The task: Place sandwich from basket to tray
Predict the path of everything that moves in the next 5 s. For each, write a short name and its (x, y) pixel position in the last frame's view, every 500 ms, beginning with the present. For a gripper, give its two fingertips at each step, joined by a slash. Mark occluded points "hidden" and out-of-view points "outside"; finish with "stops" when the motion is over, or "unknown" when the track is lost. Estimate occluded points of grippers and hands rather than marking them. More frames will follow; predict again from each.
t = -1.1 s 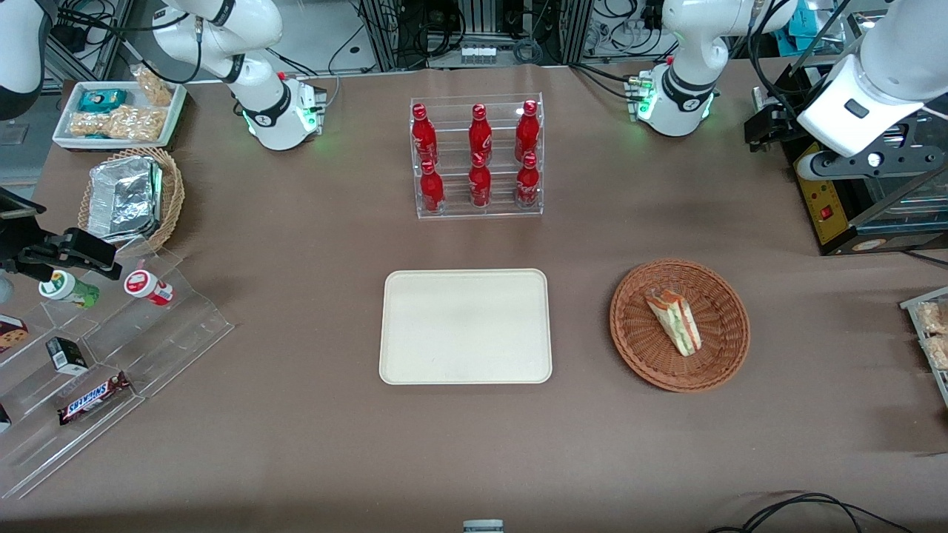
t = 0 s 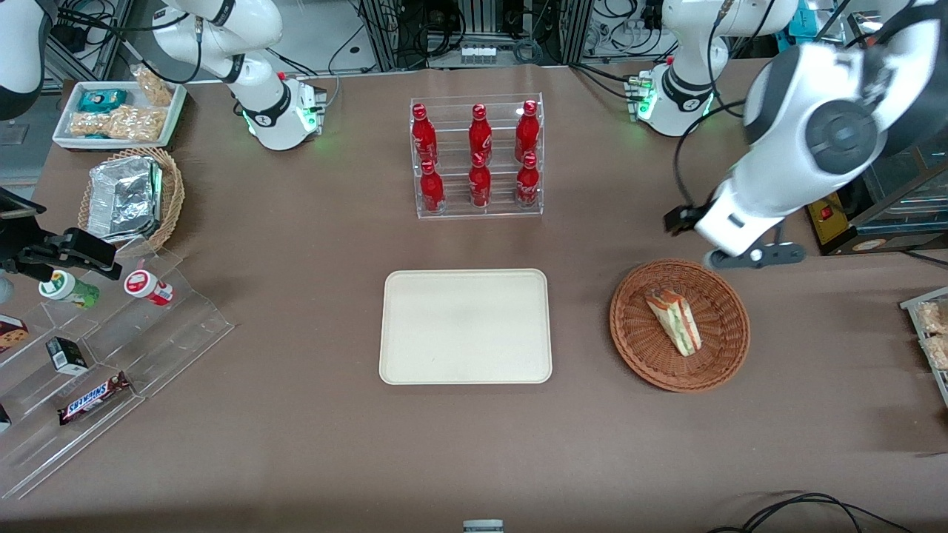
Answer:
wrapped triangular sandwich: (674, 321) (674, 321) (674, 322) (676, 324) (677, 326) (639, 322) (558, 305) (475, 302) (460, 324) stops
gripper: (677, 231)/(729, 226) (643, 286)/(685, 269) (643, 304)/(679, 284) (657, 310)/(693, 290) (674, 320)/(688, 310) (664, 318)/(670, 315) (548, 270)/(554, 269) (473, 275)/(479, 276) (457, 307)/(467, 307) (454, 296)/(491, 297) (533, 241)/(582, 231)

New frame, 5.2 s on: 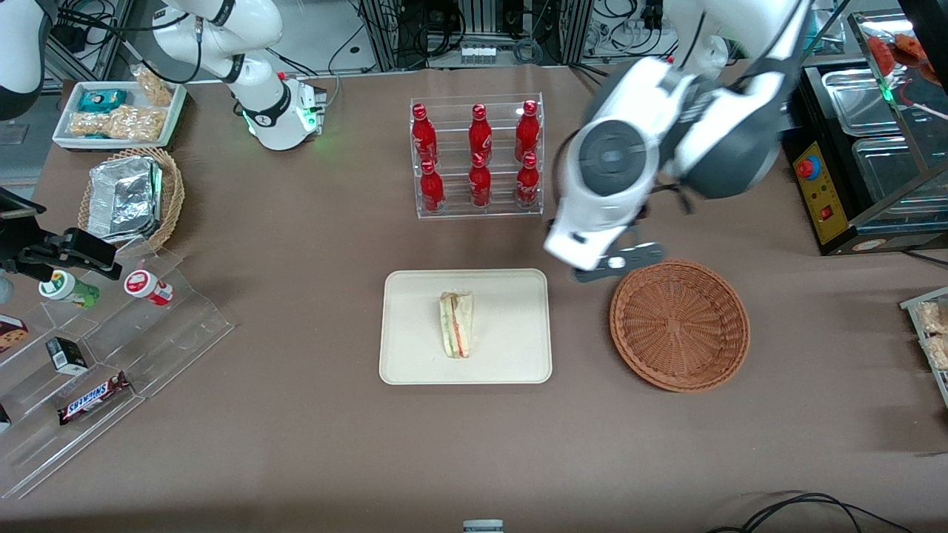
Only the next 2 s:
gripper: (568, 237)/(619, 223) (698, 214)/(753, 198) (774, 179)/(835, 170) (770, 172)/(832, 165) (769, 171)/(831, 164)

